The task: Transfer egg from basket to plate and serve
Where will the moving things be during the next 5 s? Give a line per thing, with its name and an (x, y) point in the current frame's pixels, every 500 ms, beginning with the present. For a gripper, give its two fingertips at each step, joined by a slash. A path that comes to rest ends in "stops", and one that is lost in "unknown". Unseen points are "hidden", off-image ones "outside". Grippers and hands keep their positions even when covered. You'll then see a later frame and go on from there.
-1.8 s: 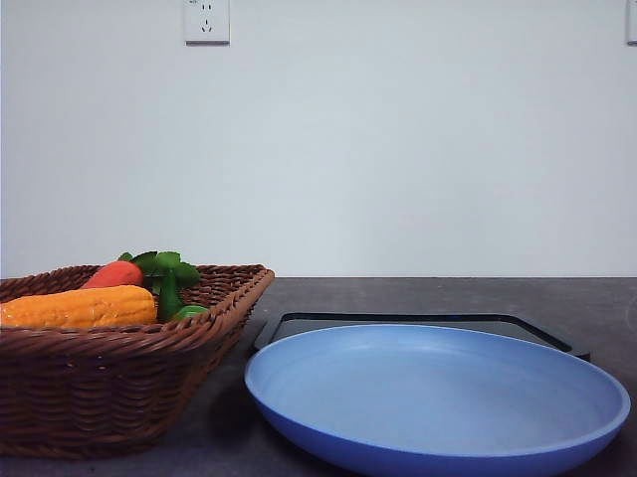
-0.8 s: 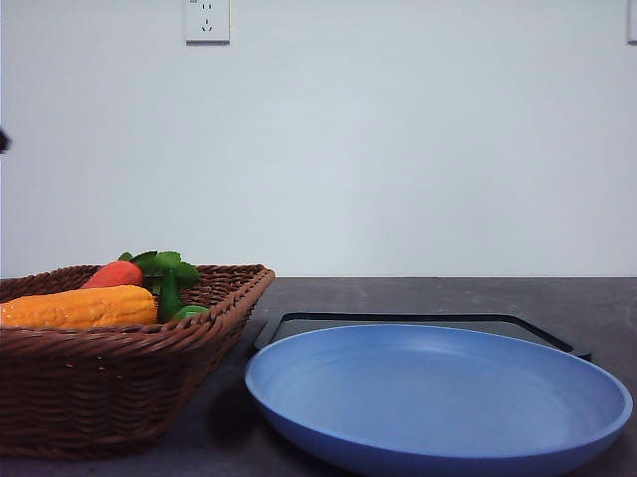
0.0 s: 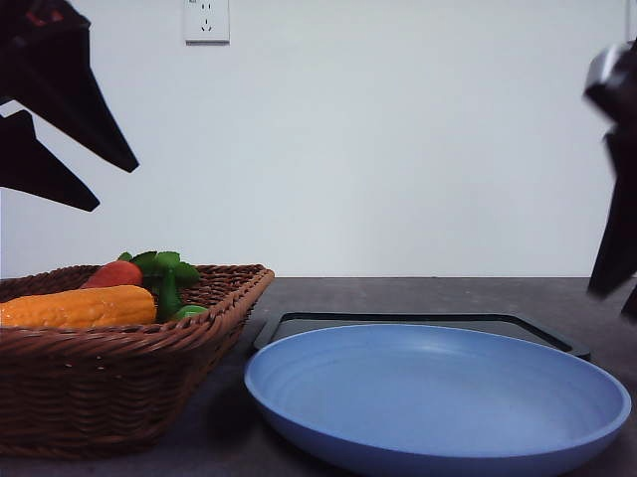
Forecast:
blue plate: (437, 399) (437, 399) (440, 392) (485, 335) (510, 305) (510, 305) (510, 305) (511, 305) (511, 298) (502, 286) (501, 301)
brown egg: hidden hidden hidden hidden hidden hidden hidden (272, 156) (421, 152) (455, 230) (465, 250)
robot's left gripper: (106, 203)/(133, 175) (115, 200)/(141, 172) (117, 203)/(148, 168) (113, 248)/(148, 221) (119, 349)/(152, 340) (118, 387)/(140, 385) (117, 376)/(132, 374) (316, 113)/(331, 93) (459, 168)/(482, 151) (478, 249)/(509, 240) (467, 227)/(510, 212)
robot's right gripper: (589, 296)/(614, 314) (545, 396)/(564, 409) (552, 367)/(552, 367) (619, 282)/(619, 282) (629, 273)/(629, 273) (629, 273)/(629, 273) (629, 273)/(629, 273) (630, 274)/(630, 274) outside (635, 272)/(635, 272) outside

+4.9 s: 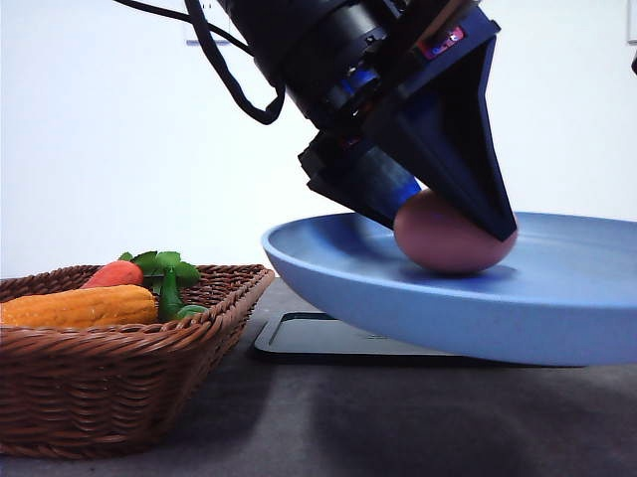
blue plate: (500, 287) (490, 320) (447, 310) (414, 310) (416, 319) stops
brown egg: (455, 231) (487, 288) (465, 303) (384, 307) (384, 316) (389, 315) (391, 315) (390, 315) (387, 315) (396, 317) (394, 316)
robot's left gripper: (469, 251)/(512, 240) outside outside outside outside outside (161, 3)/(161, 3) (82, 101)/(82, 101) (4, 104)/(4, 104) (4, 93)/(4, 93) outside
robot's right gripper: outside (614, 340)/(614, 340) (531, 306)/(531, 306) (494, 320)/(494, 320) (494, 319)/(514, 333) (536, 232)/(554, 245) (553, 111)/(553, 111) (587, 75)/(587, 75) (600, 114)/(600, 114) (603, 89)/(603, 89) (603, 89)/(603, 89)

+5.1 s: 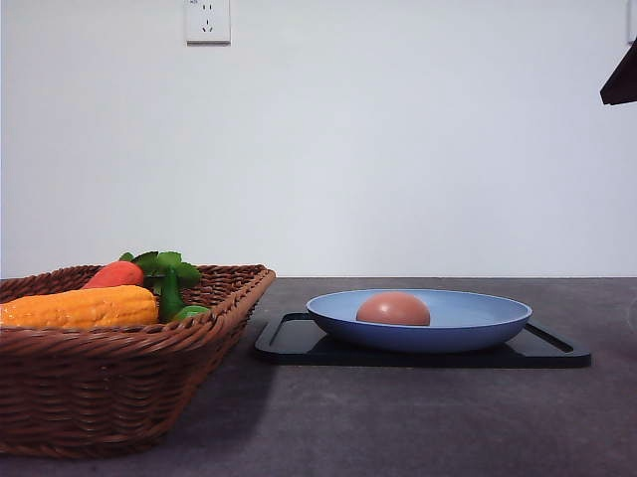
robot's right gripper: (603, 89)/(603, 89) (603, 89)/(603, 89) (602, 88)/(602, 88) (602, 88)/(602, 88) (635, 76)/(635, 76) outside outside stops

